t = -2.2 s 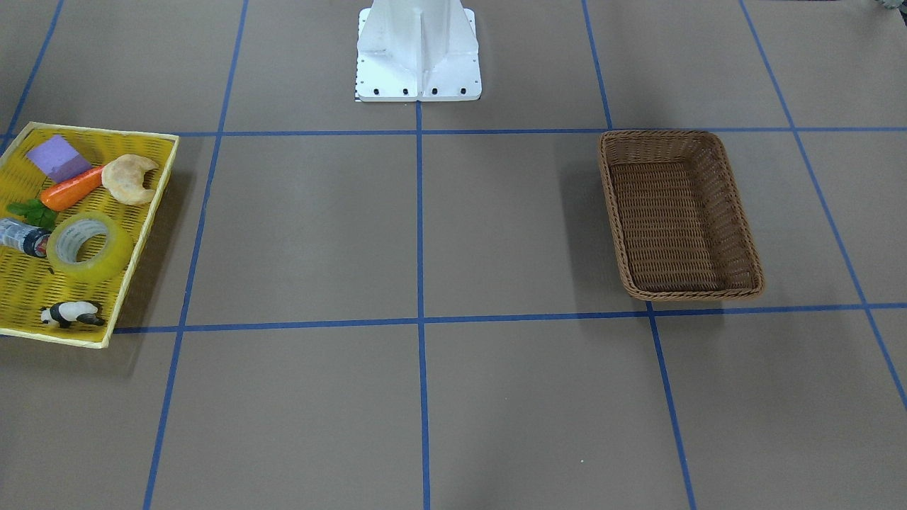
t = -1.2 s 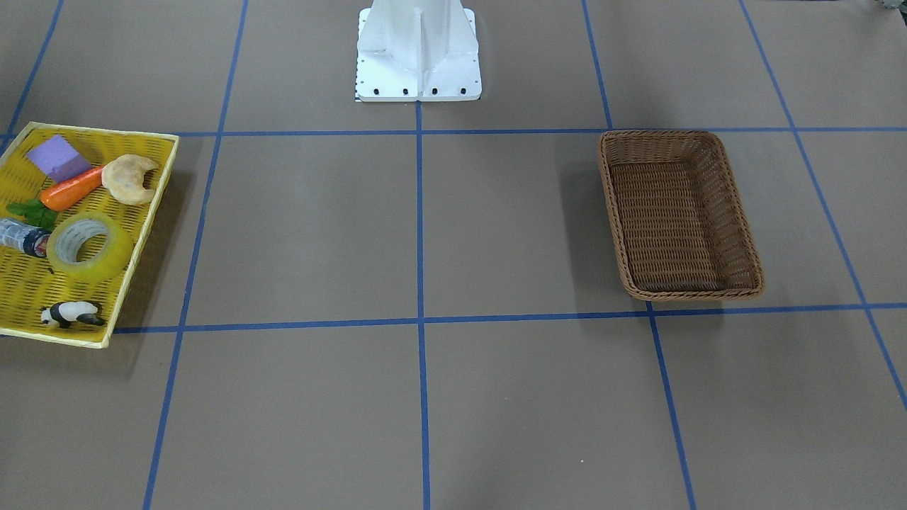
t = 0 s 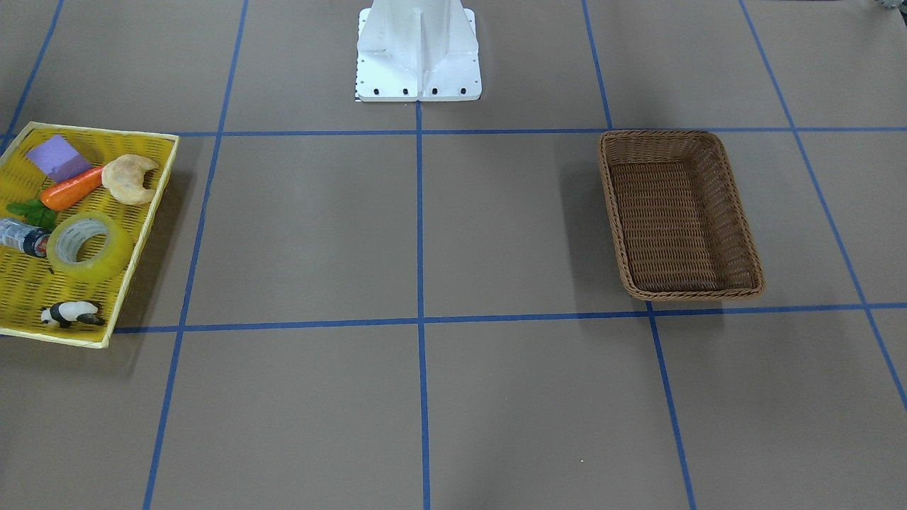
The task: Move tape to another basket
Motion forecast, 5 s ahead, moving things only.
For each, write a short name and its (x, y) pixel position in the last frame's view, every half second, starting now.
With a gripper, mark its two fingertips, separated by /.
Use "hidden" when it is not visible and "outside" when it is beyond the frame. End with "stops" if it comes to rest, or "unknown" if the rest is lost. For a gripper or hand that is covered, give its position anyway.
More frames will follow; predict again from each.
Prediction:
robot's right gripper: outside outside outside outside outside (31, 227)/outside (61, 233)/(16, 273) (77, 236)/(35, 275) (82, 238)/(42, 276) (81, 241)/(47, 274) (80, 246)/(55, 269)

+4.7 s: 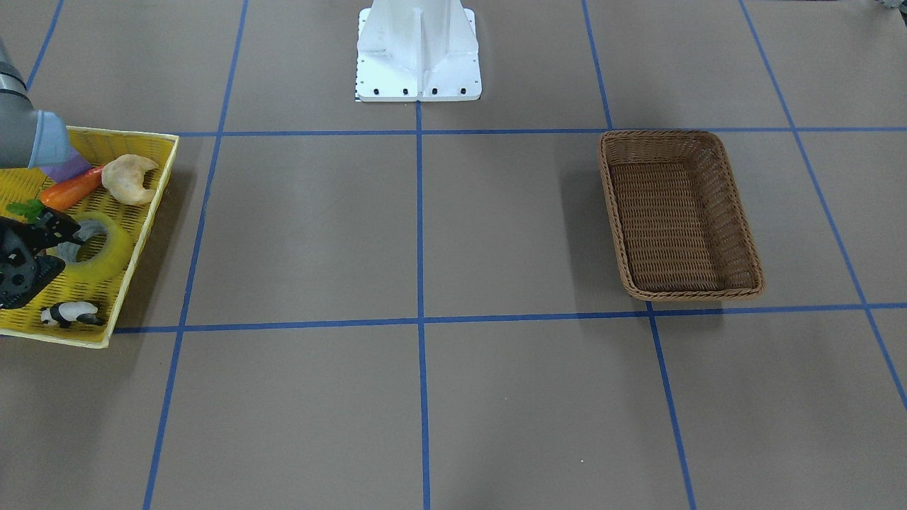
yellow tape roll: (91, 246) (92, 239) (94, 234) (99, 237) (105, 239) (131, 231) (194, 204) (262, 169) (333, 129) (389, 96) (398, 87)
robot's left gripper: outside outside outside outside outside outside (855, 282)/(830, 271) (653, 244)/(637, 236) (530, 191)/(520, 175) (474, 160)/(473, 146) (459, 130)/(466, 113)
robot's right gripper: (82, 241)/(48, 273) (76, 251)/(62, 264) (68, 249)/(58, 259) (41, 230)/(28, 239) (66, 247)/(52, 255) (108, 252)/(96, 258) (176, 222)/(169, 229) (265, 186)/(259, 194) (338, 141)/(332, 150) (380, 111)/(374, 120) (391, 97)/(385, 107)

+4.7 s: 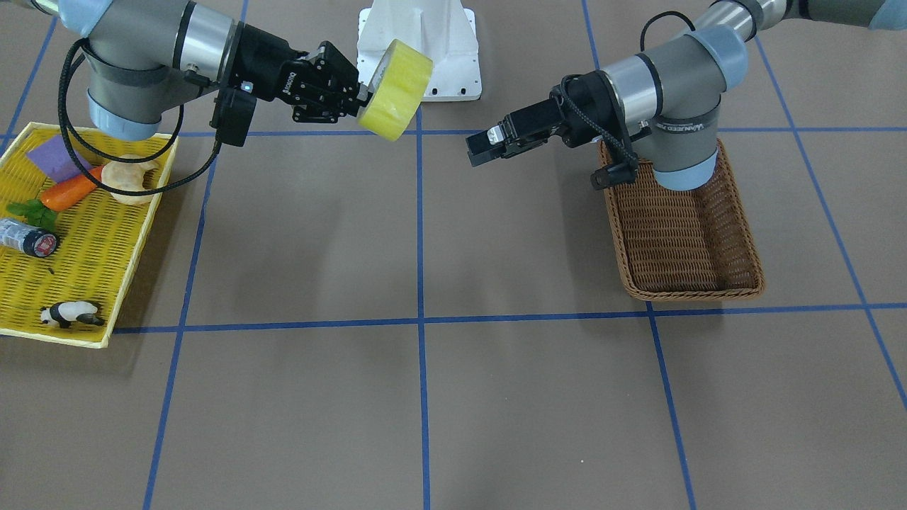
yellow tape roll: (395, 91) (400, 86) (404, 81) (408, 75) (410, 67) (413, 60) (414, 59) (415, 60) stops
robot's left gripper: (472, 155)/(473, 140) (452, 120)/(459, 103) (435, 106)/(439, 90) (430, 94)/(433, 77) (427, 81)/(431, 61) (426, 74)/(430, 53) (425, 71)/(429, 52) (422, 73)/(424, 57) (419, 71)/(421, 59) (417, 66)/(417, 60) (416, 63)/(417, 57)
robot's right gripper: (384, 107)/(378, 115) (392, 96)/(386, 105) (395, 95)/(389, 104) (397, 96)/(391, 105) (399, 89)/(393, 98) (405, 76)/(399, 86) (405, 80)/(400, 90) (405, 80)/(400, 90) (406, 80)/(401, 90) (407, 78)/(400, 91) (405, 63)/(385, 101)

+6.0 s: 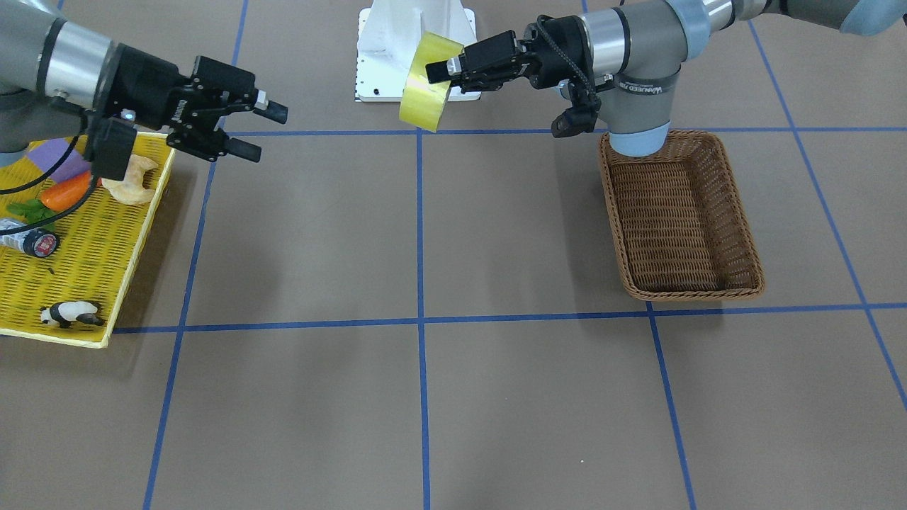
yellow tape roll: (429, 82) (494, 150) (602, 197) (700, 239) (698, 233) (697, 227) (692, 223) (683, 221) (676, 220) stops
robot's left gripper: (430, 78)/(431, 71) (496, 146)/(494, 136) (603, 219)/(594, 213) (686, 226)/(673, 224) (733, 217)/(719, 218) (698, 223)/(686, 225) (669, 225)/(656, 228) (695, 215)/(650, 223) (802, 201)/(745, 205) outside/(893, 188) outside
robot's right gripper: (289, 118)/(266, 154) (158, 195)/(128, 230) (25, 268)/outside outside outside outside outside outside outside outside outside

